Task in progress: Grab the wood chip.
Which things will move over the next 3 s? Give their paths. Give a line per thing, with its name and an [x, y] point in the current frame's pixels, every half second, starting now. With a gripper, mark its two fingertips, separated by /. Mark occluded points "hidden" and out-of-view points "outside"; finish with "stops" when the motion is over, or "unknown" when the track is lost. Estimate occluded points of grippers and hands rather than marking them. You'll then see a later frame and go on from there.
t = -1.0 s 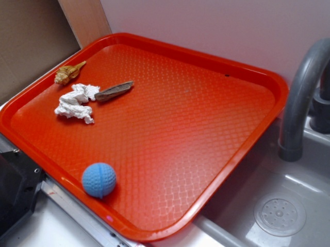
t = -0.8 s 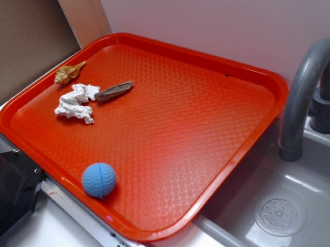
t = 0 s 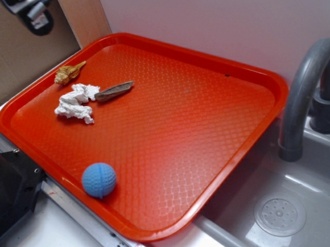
brown wood chip: [114, 91] [114, 91] [114, 91] [114, 91] [110, 84] [103, 64] [85, 9]
robot's right gripper: [31, 6]/[52, 20] [73, 30]/[96, 46] [93, 57]/[114, 76] [103, 83]/[121, 102] [105, 90]/[117, 102] [99, 76]/[108, 85] [76, 10]/[87, 18]

